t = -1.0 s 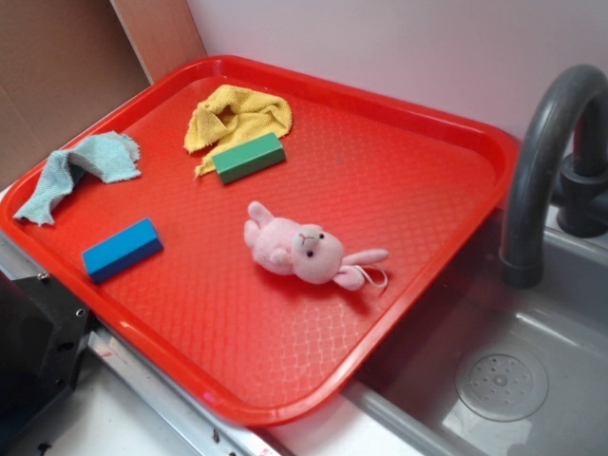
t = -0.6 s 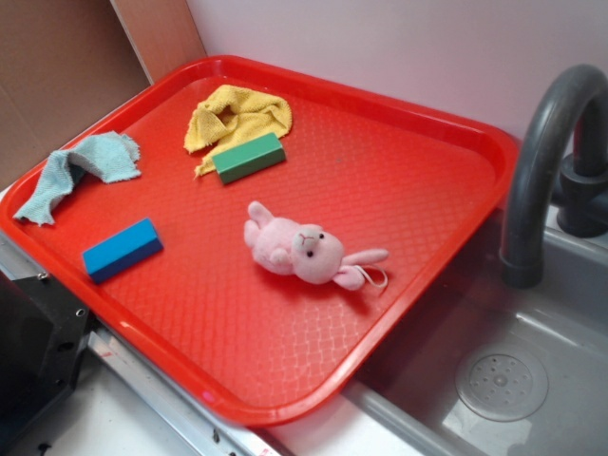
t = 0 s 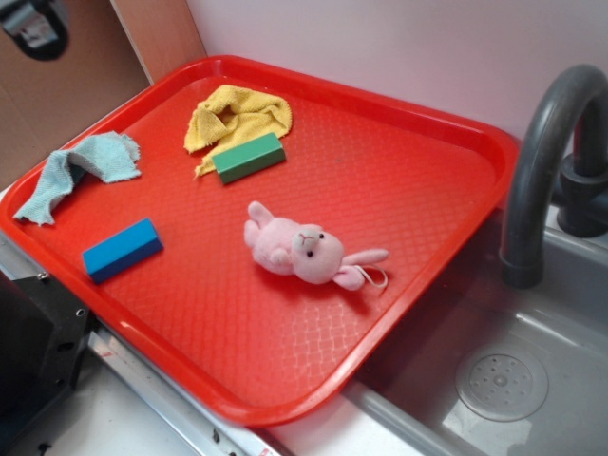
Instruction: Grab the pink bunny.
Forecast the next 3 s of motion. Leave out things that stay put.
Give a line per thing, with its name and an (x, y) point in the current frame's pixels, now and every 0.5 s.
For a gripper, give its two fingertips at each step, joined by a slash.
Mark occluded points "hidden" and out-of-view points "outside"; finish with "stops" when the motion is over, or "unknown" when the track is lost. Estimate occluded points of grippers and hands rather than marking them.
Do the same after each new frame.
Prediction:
pink plush bunny: (306, 252) (306, 252) (306, 252) (306, 252) (288, 218) (242, 137) (196, 55)
robot's right gripper: outside/(75, 40) (214, 55)/(180, 108) (295, 138)/(261, 197) (315, 208)/(285, 269) (317, 242)/(288, 302) (299, 217)/(283, 260) (193, 57)/(200, 87)

